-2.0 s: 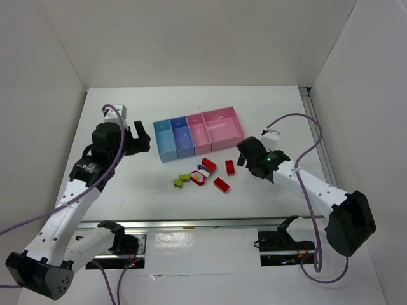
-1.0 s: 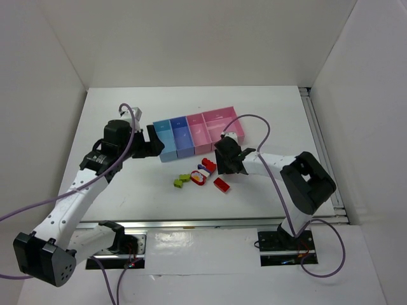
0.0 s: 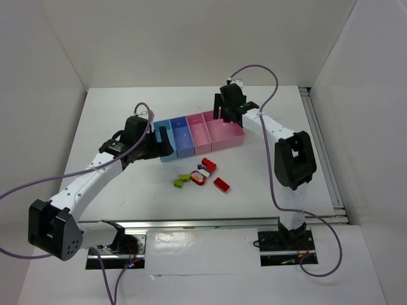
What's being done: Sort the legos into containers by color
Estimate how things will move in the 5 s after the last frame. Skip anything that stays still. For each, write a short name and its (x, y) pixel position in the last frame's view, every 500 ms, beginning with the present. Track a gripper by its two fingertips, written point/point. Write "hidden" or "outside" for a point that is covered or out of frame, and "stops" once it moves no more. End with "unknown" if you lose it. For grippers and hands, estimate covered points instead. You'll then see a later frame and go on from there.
red rectangular brick: (221, 185) (221, 185) (221, 185) hidden hidden (212, 126) stops
lime green brick: (178, 184) (178, 184) (178, 184) (178, 184) (178, 184) (178, 184) (178, 184) (180, 181) (186, 159) (181, 138) hidden
robot's left gripper: (153, 153)/(172, 150) (151, 147)/(170, 144) (155, 140)/(174, 138) (157, 143)/(176, 141) (152, 161)/(171, 160) (163, 179)/(179, 179) (169, 183)/(185, 185) (176, 181)/(183, 181) (180, 163)/(187, 163) (178, 135)/(186, 134) (183, 145)/(199, 146)
robot's right gripper: (218, 115)/(234, 116) (218, 154)/(236, 152) (216, 190)/(232, 184) (218, 178)/(225, 175) (218, 121)/(225, 120) (219, 121)/(234, 122) (229, 128)/(246, 129) (230, 132)/(247, 133) (232, 136)/(248, 138) (238, 133)/(255, 135) (238, 139)/(255, 141)

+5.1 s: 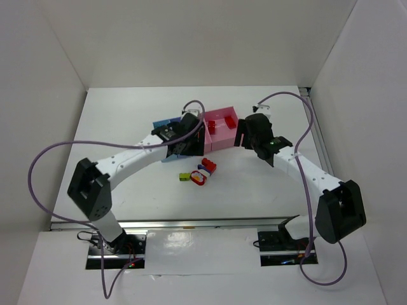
lime green brick: (184, 177) (184, 177) (184, 177) (184, 173) (185, 144) stops
long red studded brick: (209, 164) (210, 163) (212, 162) (212, 162) (212, 162) (212, 162) (212, 162) (212, 162) (214, 163) (218, 165) (220, 165)
small red brick: (210, 169) (211, 168) (214, 167) (214, 167) (214, 167) (214, 167) hidden hidden hidden (219, 170) (220, 171)
robot's left gripper: (184, 151)/(200, 151) (176, 178)/(193, 180) (175, 176)/(190, 176) (177, 175)/(188, 176) (179, 134)/(191, 133) (172, 133)/(190, 130) (188, 153)/(205, 157) (192, 174)/(208, 185) (192, 169)/(206, 179) (200, 170)/(211, 179) (202, 169)/(213, 178)
robot's right gripper: (238, 139)/(255, 141) (237, 140)/(254, 142) (236, 142)/(253, 144) (235, 143)/(252, 145) (235, 143)/(251, 145) (225, 148)/(242, 148) (227, 156)/(245, 157) (236, 149)/(253, 153) (236, 149)/(253, 153) (232, 164)/(246, 171) (225, 166)/(234, 175)

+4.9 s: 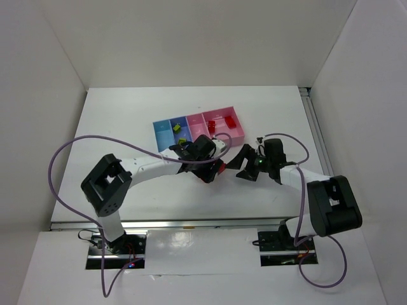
long red studded brick: (219, 165) (220, 168) (222, 168) (231, 155) (245, 156) (249, 157) (242, 152) (235, 151) (233, 151) (232, 151) (234, 143)
small red brick: (220, 170) (220, 173) (220, 173) (230, 161) (243, 163) (247, 164) (240, 159) (235, 159) (233, 160) (232, 159) (227, 163)
flat purple-blue brick: hidden hidden hidden (227, 158) (237, 160) (242, 162) (235, 158) (230, 159) (229, 161) (228, 161) (222, 164)
robot's left gripper: (201, 170)/(212, 179) (201, 173)/(212, 182) (202, 171)/(213, 180) (202, 168)/(213, 178) (204, 166)/(215, 174) (201, 165)/(216, 174) (199, 151)/(210, 154) (217, 157)/(222, 160) (225, 158)/(229, 160) (226, 157)/(228, 158) (219, 160)/(222, 161)
robot's right gripper: (226, 166)/(236, 174) (222, 163)/(229, 171) (217, 163)/(222, 169) (223, 158)/(226, 161) (242, 157)/(246, 161) (249, 159)/(254, 163) (239, 154)/(243, 156) (234, 155)/(236, 155) (233, 155)/(235, 155) (233, 156)/(234, 156) (233, 149)/(235, 149)

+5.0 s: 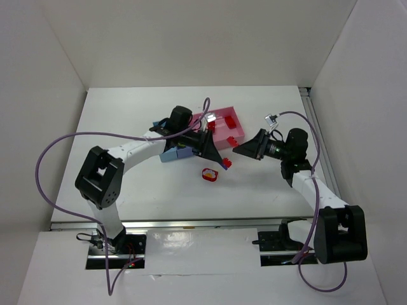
long red studded brick: (234, 143) (242, 136) (227, 132) (221, 129) stops
small red brick: (227, 163) (224, 165) (212, 163) (208, 162) (210, 161) (209, 160) hidden hidden (224, 131) (220, 137) (218, 140)
flat purple-blue brick: (222, 164) (219, 167) (208, 166) (204, 165) (205, 163) (205, 163) (197, 161) (192, 161) (187, 156) (171, 145) (165, 140)
robot's left gripper: (219, 160)/(222, 161) (215, 164)/(219, 165) (200, 162)/(205, 162) (198, 161)/(202, 162) (202, 158)/(204, 159) (202, 158)/(204, 158) (194, 158)/(196, 158) (188, 157)/(192, 157) (185, 152)/(189, 152) (172, 125)/(178, 124) (157, 137)/(163, 136)
robot's right gripper: (233, 149)/(235, 149) (242, 139)/(247, 142) (223, 121)/(231, 123) (215, 132)/(226, 133) (207, 156)/(212, 153) (207, 162)/(208, 160) (214, 153)/(217, 153) (218, 117)/(224, 118) (220, 119)/(234, 122) (242, 115)/(258, 119) (235, 132)/(251, 134)

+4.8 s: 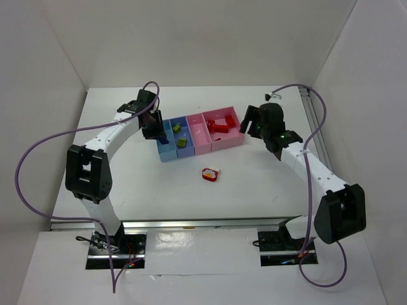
red oval flower brick: (210, 175) (210, 175) (206, 178) (196, 184) (192, 186) (192, 186) (192, 185) (193, 183) stops
robot's left gripper: (158, 138)/(164, 136) (153, 138)/(169, 134) (170, 141)/(187, 141) (166, 169)/(182, 168) (172, 175)/(186, 175) (179, 182)/(190, 182) (183, 184)/(193, 184) (184, 183)/(194, 182) (186, 181)/(194, 180) (185, 180)/(193, 180) (179, 166)/(188, 165)
robot's right gripper: (242, 125)/(258, 129) (218, 152)/(233, 151) (204, 171)/(217, 168) (198, 182)/(205, 179) (197, 183)/(207, 180) (199, 186)/(207, 181) (199, 185)/(204, 183) (200, 182)/(204, 180) (204, 182)/(208, 180) (209, 181)/(214, 179) (216, 174)/(219, 174)

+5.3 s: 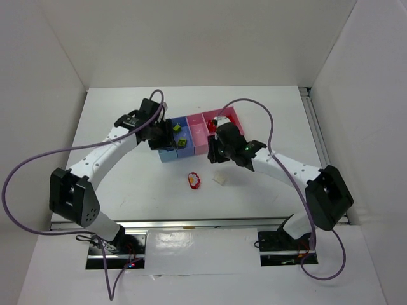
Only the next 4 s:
white brick: (219, 179) (219, 179) hidden hidden (201, 139) (202, 138) (203, 137) hidden (203, 137)
red oval flower brick: (194, 180) (194, 180) (194, 180) (194, 180) (194, 180) (194, 180) (194, 181) (194, 182) (216, 134)
robot's left gripper: (167, 148)/(176, 147) (162, 151)/(172, 150) (162, 152)/(172, 150) (170, 156)/(182, 155) (164, 165)/(182, 164) (173, 168)/(190, 170) (181, 179)/(198, 177) (190, 183)/(200, 183) (213, 133)/(223, 134)
robot's right gripper: (209, 157)/(216, 155) (211, 179)/(226, 172) (218, 181)/(224, 178) (201, 139)/(209, 137) (196, 130)/(209, 128) (218, 120)/(233, 121) (247, 125)/(267, 129) (246, 134)/(265, 137) (260, 132)/(280, 138)

